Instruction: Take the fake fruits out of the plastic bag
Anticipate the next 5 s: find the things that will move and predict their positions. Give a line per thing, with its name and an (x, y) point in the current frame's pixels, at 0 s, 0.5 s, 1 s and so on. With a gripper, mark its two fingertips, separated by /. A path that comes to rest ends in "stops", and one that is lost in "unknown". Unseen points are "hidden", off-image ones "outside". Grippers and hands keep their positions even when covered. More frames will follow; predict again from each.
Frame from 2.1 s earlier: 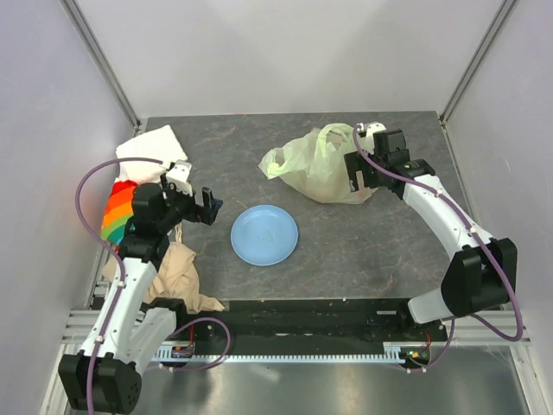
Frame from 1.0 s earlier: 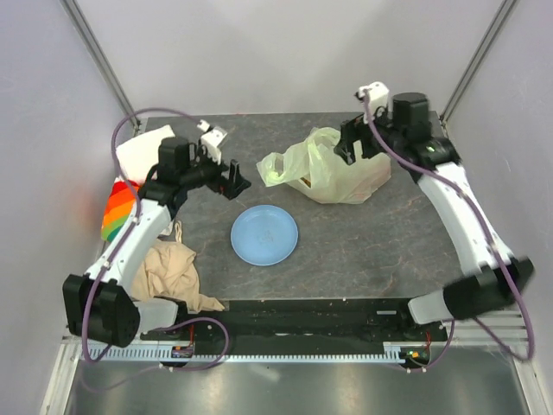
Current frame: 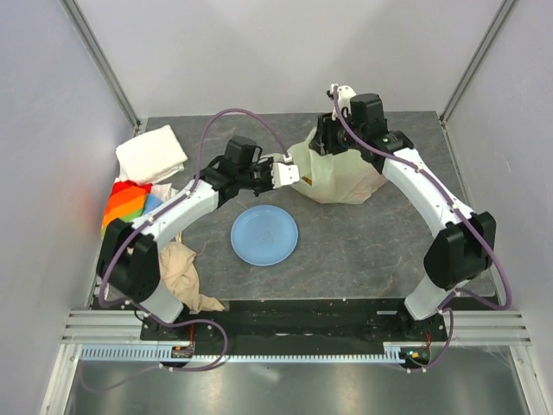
pale green plastic bag: (332, 168) (330, 152) (302, 106) (307, 150) (310, 152) (309, 152) (307, 152) (303, 152) (304, 152) (309, 152) (311, 154)
toy pineapple: hidden hidden hidden (304, 161) (303, 164) (303, 163) (302, 158) (302, 156) (307, 152) (314, 158) (315, 186)
robot's left gripper: (281, 179)/(282, 182) (286, 119)/(286, 119) (280, 66)/(280, 66) (267, 159)/(267, 159) (270, 166)/(270, 166) (269, 161)/(269, 161) (268, 154)/(268, 154) (266, 157)/(266, 157) (264, 160)/(264, 160) (262, 167)/(262, 167) (263, 159)/(263, 159)
robot's right gripper: (310, 145)/(322, 141) (334, 101)/(334, 101) (355, 53)/(355, 53) (354, 147)/(369, 141) (323, 122)/(332, 111) (312, 161)/(315, 156) (304, 165)/(316, 156) (300, 159)/(318, 147) (303, 162)/(316, 151) (313, 139)/(329, 126) (315, 183)/(327, 171)

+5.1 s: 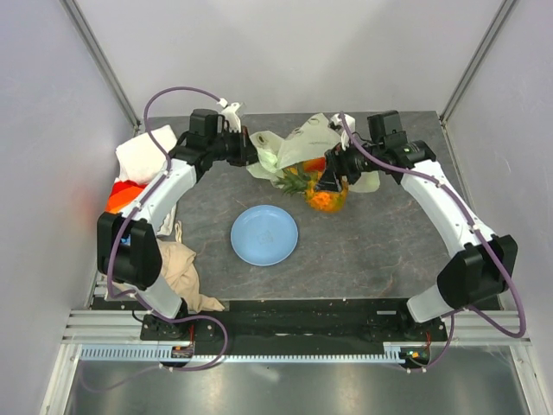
pale green plastic bag: (311, 154) (306, 148) (307, 145) (305, 144) (303, 145) (303, 146) (303, 146) (303, 146) (302, 151) (299, 153) (295, 153)
blue plate: (264, 235) (264, 235) (264, 235) (263, 236) (257, 239) stops
toy pineapple: (315, 189) (305, 220) (268, 237) (245, 237) (239, 237) (236, 243) stops
robot's left gripper: (264, 157)/(264, 157) (261, 134)/(261, 134) (255, 130)/(255, 130) (250, 130)/(250, 130) (250, 132)/(250, 132) (251, 132)/(251, 132) (251, 132)/(251, 132) (251, 132)/(251, 132) (255, 139)/(255, 139) (256, 162)/(256, 162) (253, 177)/(253, 177)
robot's right gripper: (316, 187)/(328, 174) (313, 223)/(320, 203) (268, 238)/(275, 220) (240, 228)/(254, 220) (236, 231)/(252, 225) (233, 239)/(249, 232) (236, 246)/(254, 237) (242, 237)/(256, 221) (285, 156)/(297, 148) (300, 168)/(318, 159) (299, 166)/(315, 150)

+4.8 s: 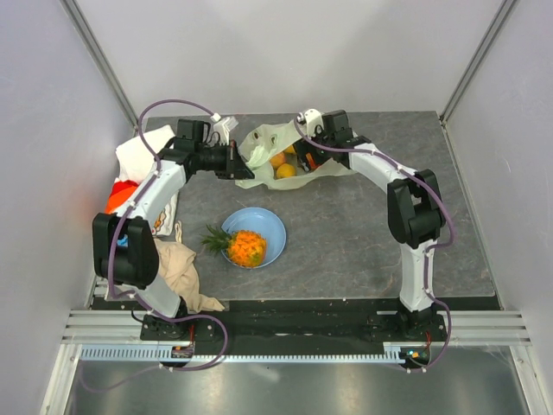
pale green plastic bag: (296, 154) (294, 151) (298, 150) (304, 145) (307, 149) (307, 150) (312, 150) (313, 147) (314, 141) stops
red-orange mango: (314, 163) (313, 161) (325, 155) (315, 157) (317, 161) (315, 160) (309, 145) (304, 156) (289, 190) (265, 216) (254, 217)
pink-orange peach: (277, 160) (278, 157) (282, 153) (283, 154) (286, 156) stops
robot's left gripper: (254, 176)/(254, 176) (253, 174)/(253, 174) (254, 167)/(254, 167) (255, 162)/(255, 162) (258, 169)/(258, 169) (259, 171)/(259, 171) (267, 173)/(267, 173) (266, 152)/(266, 152) (265, 150)/(265, 150) (265, 145)/(265, 145) (265, 145)/(265, 145)
robot's right gripper: (298, 165)/(315, 152) (298, 162)/(313, 145) (305, 143)/(313, 137) (299, 142)/(308, 135) (306, 169)/(325, 155) (312, 166)/(322, 158) (303, 138)/(313, 131) (310, 152)/(320, 145) (282, 187)/(290, 180) (260, 213)/(269, 210) (250, 217)/(258, 208)

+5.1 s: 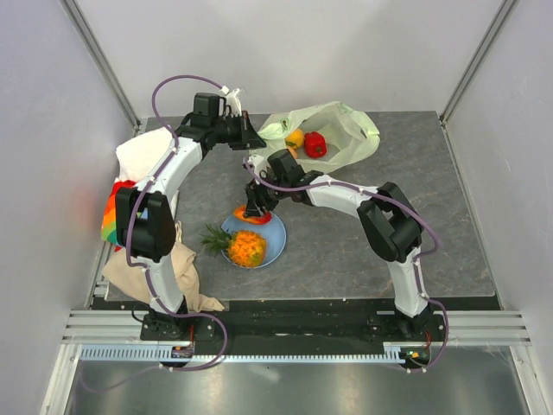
red-orange mango: (252, 215) (241, 225) stops
red bell pepper: (314, 144) (314, 144) (314, 144) hidden (314, 150) (315, 146) (315, 147) (314, 149) (297, 176) (284, 207) (271, 215)
robot's left gripper: (266, 145)/(266, 145) (266, 145)/(266, 145) (266, 146)/(270, 145) (265, 145)/(268, 145) (266, 155)/(266, 155) (268, 161)/(268, 161) (267, 162)/(267, 162) (269, 159)/(269, 159) (269, 144)/(269, 144) (266, 138)/(266, 138) (259, 142)/(259, 142)
robot's right gripper: (245, 216)/(253, 207) (234, 228)/(239, 218) (234, 226)/(242, 208) (271, 160)/(284, 141) (297, 158)/(315, 145) (298, 142)/(319, 131) (305, 148)/(324, 140) (308, 151)/(326, 141) (293, 202)/(301, 182) (277, 227)/(289, 217) (264, 221)/(278, 212)

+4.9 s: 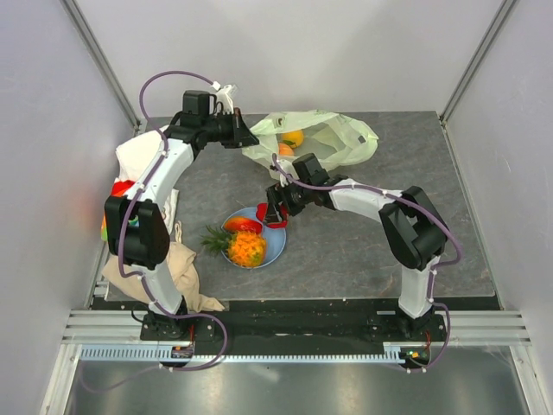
pale green plastic bag: (312, 143) (312, 143) (312, 143) (312, 143) (312, 143) (310, 146) (318, 157) (324, 164) (326, 165) (322, 157) (316, 155)
toy pineapple: (237, 246) (238, 244) (238, 251) (239, 256) stops
red-orange mango: (244, 226) (243, 224) (239, 232) (236, 235) stops
red bell pepper: (272, 215) (265, 213) (259, 217) (257, 221) stops
pink-orange peach: (285, 151) (285, 151) (285, 151) (285, 151) (285, 151) (286, 152) (296, 161) (311, 168) (310, 168) (306, 162) (298, 159)
orange with green leaf: (292, 137) (292, 137) (292, 137) (292, 137) (292, 137) (293, 138) hidden (318, 157) hidden hidden hidden
small yellow lemon: hidden hidden hidden hidden hidden hidden (303, 173) (307, 176) (313, 180) (309, 175) (305, 171)
robot's left gripper: (259, 142)/(259, 142) (259, 142)/(259, 142) (259, 142)/(259, 142) (259, 142)/(259, 142) (261, 139)/(261, 139) (262, 144)/(262, 144) (262, 162)/(262, 162) (264, 170)/(264, 170) (274, 182)/(274, 182) (272, 184)/(272, 184) (266, 183)/(266, 183)
robot's right gripper: (265, 222)/(279, 213) (258, 220)/(271, 210) (254, 225)/(265, 214) (252, 236)/(261, 219) (250, 222)/(261, 205) (290, 151)/(306, 141) (332, 179)/(352, 171) (343, 166)/(362, 154) (311, 177)/(328, 167) (288, 167)/(307, 160) (293, 159)/(305, 157)

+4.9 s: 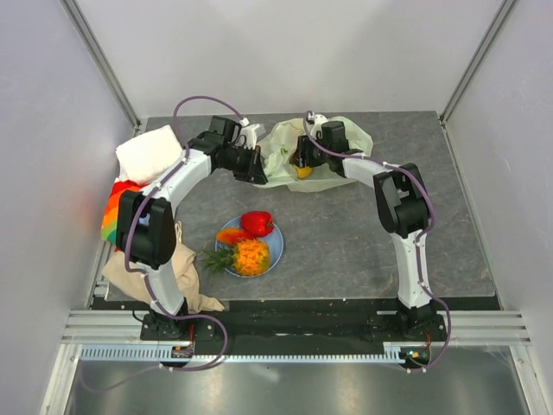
pale green plastic bag: (316, 155) (314, 155) (315, 155) (313, 149) (314, 144) (316, 146) (316, 149) (314, 148) (313, 148) (314, 147) (319, 142)
pink-orange peach: (298, 159) (298, 158) (299, 156) hidden (306, 148) (309, 147) (312, 148) (310, 150) (307, 148) (316, 131) (297, 203)
small yellow lemon: (303, 170) (309, 171) (309, 170) (302, 162) (305, 159) (306, 162) (304, 164) (303, 165) (302, 168) (304, 167) hidden
robot's left gripper: (268, 183)/(268, 183) (265, 180)/(265, 180) (267, 173)/(267, 173) (268, 172)/(268, 172) (267, 171)/(267, 171) (271, 174)/(271, 174) (274, 174)/(274, 174) (274, 174)/(274, 174) (273, 174)/(273, 174) (274, 169)/(274, 169) (275, 162)/(275, 162)
robot's right gripper: (292, 161)/(303, 159) (300, 148)/(312, 145) (295, 158)/(314, 152) (279, 150)/(298, 142) (290, 148)/(298, 145) (330, 152)/(337, 150) (304, 156)/(325, 152) (296, 146)/(318, 144) (298, 151)/(316, 150) (309, 141)/(326, 137) (299, 214)/(305, 198)

